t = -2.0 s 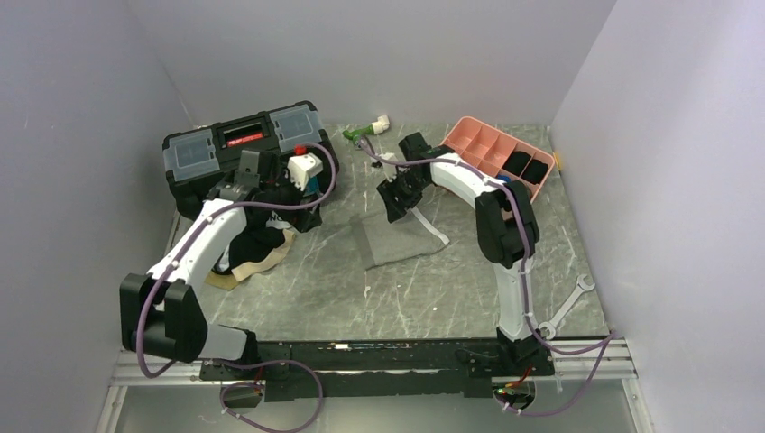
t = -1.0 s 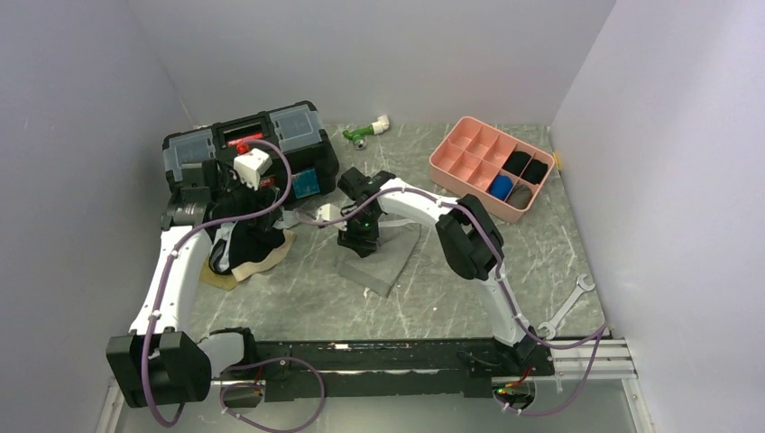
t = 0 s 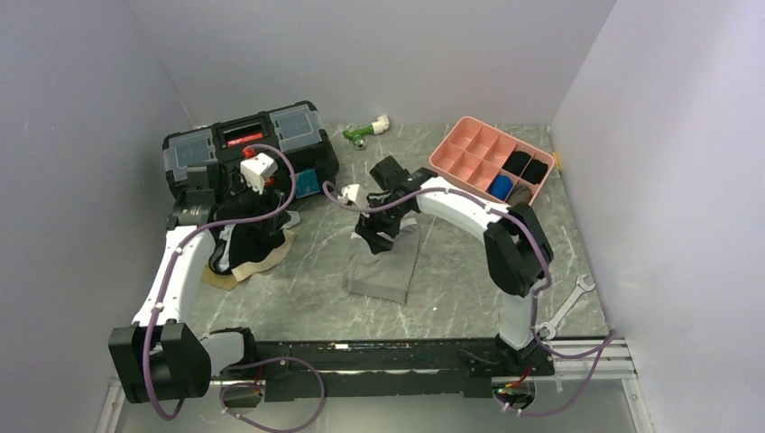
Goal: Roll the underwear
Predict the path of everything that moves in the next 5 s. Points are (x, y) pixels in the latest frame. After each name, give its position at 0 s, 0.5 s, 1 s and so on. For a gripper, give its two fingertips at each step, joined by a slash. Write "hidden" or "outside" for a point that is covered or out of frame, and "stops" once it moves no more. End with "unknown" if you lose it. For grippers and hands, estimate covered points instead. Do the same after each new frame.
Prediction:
grey underwear with white waistband: (380, 258) (380, 258) (380, 258) (380, 258) (383, 253) (388, 242) (390, 238) (390, 238) (394, 234) (397, 233) (403, 235)
robot's right gripper: (372, 253)/(376, 233) (354, 257)/(359, 243) (347, 247)/(354, 233) (363, 223)/(372, 205) (391, 250)/(401, 235) (390, 234)/(401, 218) (392, 219)/(403, 201) (373, 258)/(379, 241) (366, 271)/(373, 255) (367, 276)/(373, 263) (371, 270)/(373, 266)

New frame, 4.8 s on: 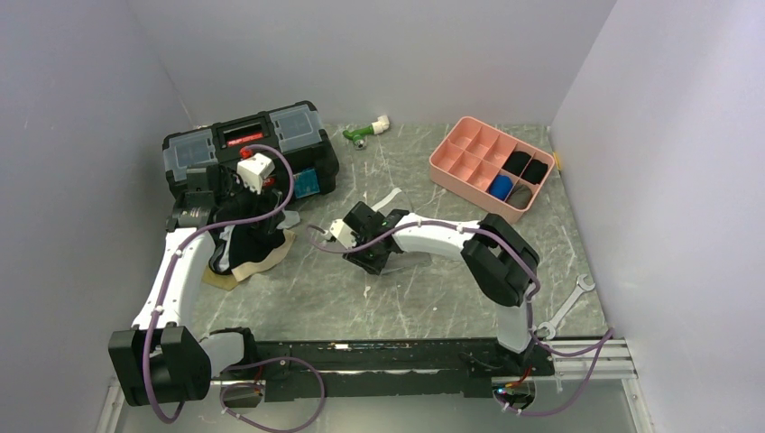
grey underwear with white waistband: (399, 232) (409, 239) (417, 245) (420, 248) stops
robot's left gripper: (256, 200)/(284, 216) (257, 196)/(284, 213) (289, 200)/(307, 227) (334, 213)/(341, 247) (363, 234)/(362, 267) (374, 232)/(373, 264) (392, 245)/(388, 272) (397, 257)/(390, 281) (390, 267)/(387, 276) (393, 268)/(393, 268) (393, 260)/(393, 260)
robot's right gripper: (369, 272)/(372, 265) (380, 274)/(381, 272) (423, 279)/(424, 277) (439, 281)/(440, 279) (442, 288)/(446, 273) (447, 286)/(451, 271) (463, 282)/(470, 269) (465, 283)/(472, 272) (466, 282)/(473, 270) (461, 281)/(468, 269) (455, 281)/(461, 269)

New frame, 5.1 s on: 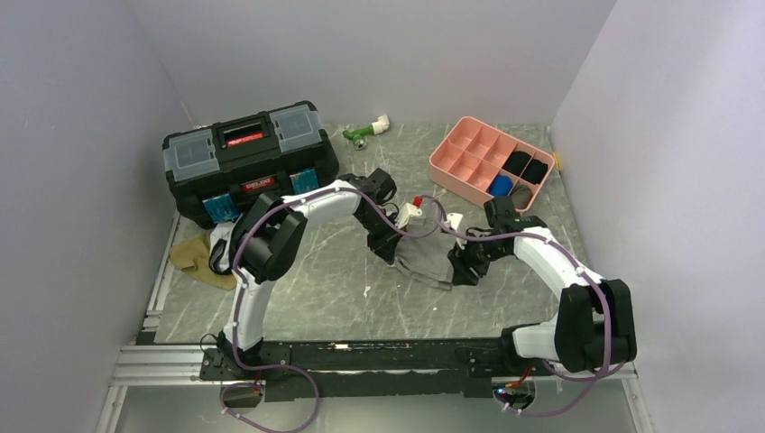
robot's left gripper: (393, 263)/(393, 263) (392, 265)/(392, 265) (393, 264)/(393, 264) (394, 264)/(394, 264) (393, 267)/(393, 267) (383, 280)/(383, 280) (391, 256)/(391, 256) (391, 240)/(391, 240) (391, 236)/(391, 236) (393, 233)/(394, 233) (392, 229)/(396, 235)
robot's right gripper: (452, 282)/(458, 269) (445, 290)/(448, 275) (445, 292)/(448, 279) (444, 290)/(447, 280) (446, 283)/(447, 281) (446, 289)/(446, 287) (454, 269)/(454, 267) (451, 251)/(452, 249) (450, 249)/(451, 246) (453, 249)/(455, 243) (455, 246)/(461, 237)

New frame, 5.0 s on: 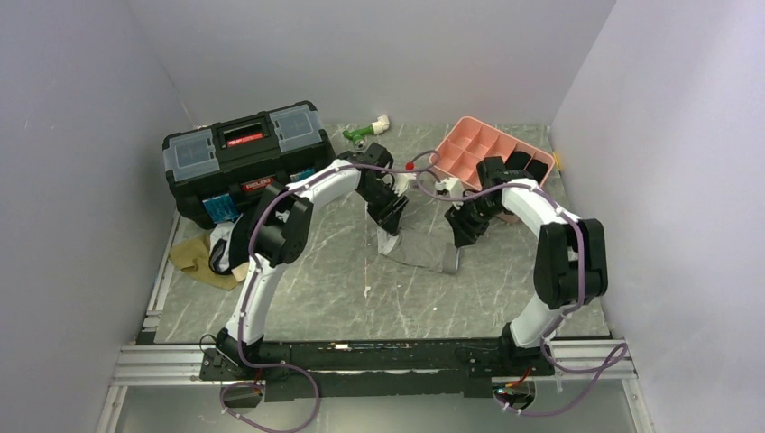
robot's left gripper: (392, 228)/(397, 235) (382, 218)/(392, 231) (372, 211)/(385, 228) (396, 231)/(400, 243) (399, 239)/(408, 247) (398, 238)/(409, 247) (396, 230)/(405, 244) (395, 246)/(401, 263) stops
robot's right gripper: (456, 245)/(462, 236) (462, 239)/(470, 230) (445, 236)/(450, 229) (438, 252)/(442, 249) (440, 255)/(444, 252) (440, 254)/(445, 251) (443, 249)/(448, 243) (440, 268)/(444, 262) (443, 272)/(447, 266) (450, 270)/(455, 264) (443, 260)/(447, 254)

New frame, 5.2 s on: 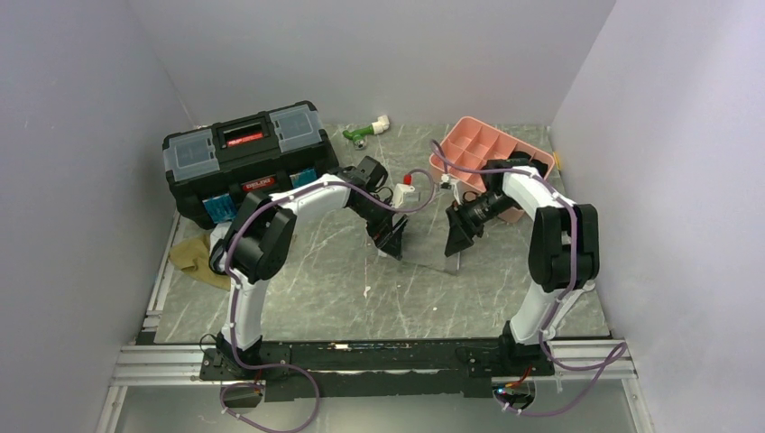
robot's left gripper: (394, 242)/(402, 258) (394, 229)/(404, 245) (391, 203)/(402, 225) (367, 188)/(381, 211) (354, 195)/(369, 216) (352, 197)/(367, 217) (346, 194)/(362, 216) (331, 207)/(348, 229) (328, 205)/(346, 229) (311, 181)/(334, 207) (306, 189)/(330, 213)
robot's right gripper: (446, 254)/(450, 248) (454, 247)/(461, 241) (456, 237)/(467, 231) (450, 246)/(460, 241) (446, 238)/(455, 234) (441, 245)/(449, 241) (428, 264)/(435, 261) (418, 272)/(425, 264) (429, 241)/(442, 222) (438, 214)/(463, 189) (424, 241)/(442, 216)

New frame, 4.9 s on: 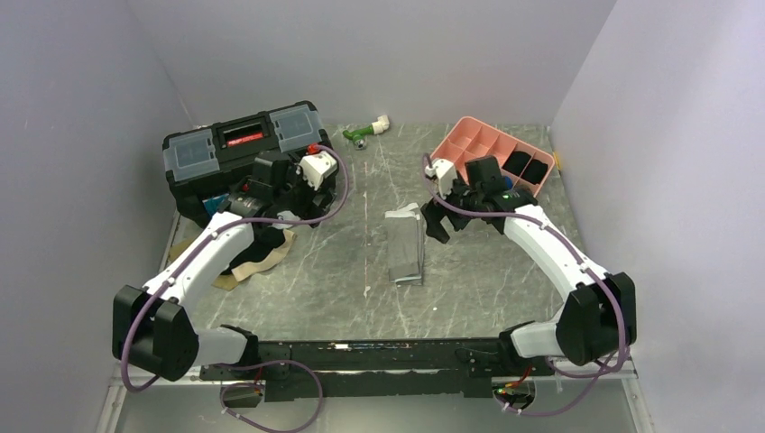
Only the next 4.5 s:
robot's left gripper: (305, 186)/(329, 210) (304, 201)/(327, 222) (293, 200)/(317, 218) (295, 200)/(318, 219) (295, 200)/(318, 220) (298, 220)/(317, 244) (331, 240)/(338, 273) (378, 248)/(375, 282) (391, 259)/(385, 290) (392, 270)/(390, 280)
robot's right gripper: (427, 232)/(447, 209) (416, 273)/(424, 242) (415, 287)/(415, 260) (416, 284)/(416, 266) (416, 278)/(416, 272) (411, 271)/(411, 269) (407, 266)/(407, 264) (404, 272)/(404, 271) stops

